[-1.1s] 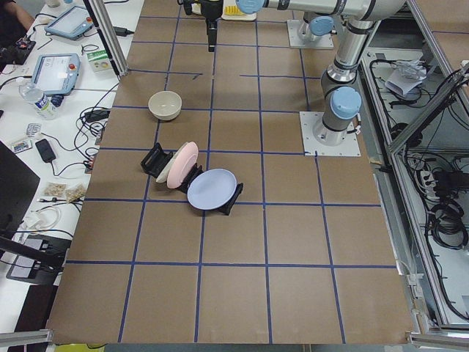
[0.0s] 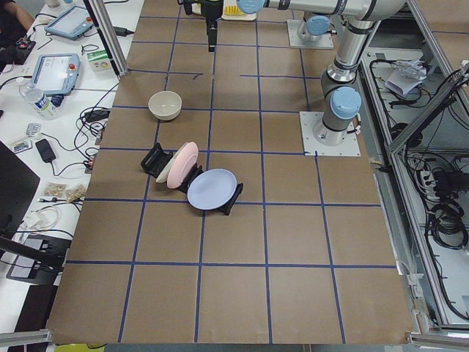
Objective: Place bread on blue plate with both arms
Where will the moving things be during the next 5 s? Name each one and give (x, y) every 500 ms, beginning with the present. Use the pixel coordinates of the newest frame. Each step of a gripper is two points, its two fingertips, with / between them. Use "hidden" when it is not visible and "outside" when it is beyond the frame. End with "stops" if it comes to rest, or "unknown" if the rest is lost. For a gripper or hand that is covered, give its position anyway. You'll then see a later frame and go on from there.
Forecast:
blue plate: (212, 189) (212, 189) (212, 189) (212, 189) (212, 189) (212, 189) (211, 189) (212, 186) (213, 166) (211, 108) (210, 79)
left gripper: (211, 51)/(212, 48) (216, 87)/(219, 83) (221, 122)/(227, 117) (226, 158)/(234, 151) (225, 198)/(234, 189) (226, 203)/(233, 197) (228, 202)/(233, 197) (231, 198)/(234, 195) (233, 177)/(236, 174) (223, 120)/(226, 117) (218, 91)/(219, 88)

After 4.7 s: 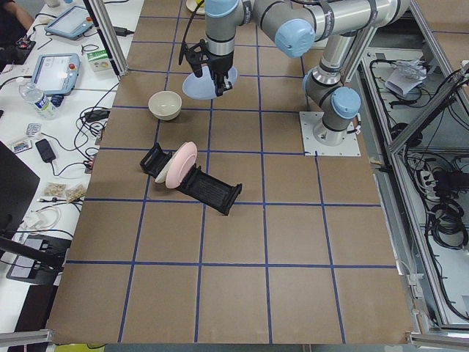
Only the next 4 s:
blue plate: (210, 82) (210, 77) (211, 73) stops
yellow ridged bread: hidden hidden hidden (215, 6) (213, 20) (211, 36) (208, 51) (210, 58) (212, 63)
left gripper: (219, 95)/(221, 92) (216, 89)/(218, 86) (213, 83)/(214, 80) (210, 77)/(211, 74) (209, 72)/(209, 69) (207, 68)/(208, 64) (205, 64)/(206, 59) (206, 61)/(207, 56) (207, 58)/(208, 54)
right gripper: outside outside outside (219, 7)/(219, 4) (217, 22)/(217, 18) (214, 37)/(214, 34) (211, 53)/(211, 49) (213, 53)/(214, 49) (216, 52)/(217, 48)

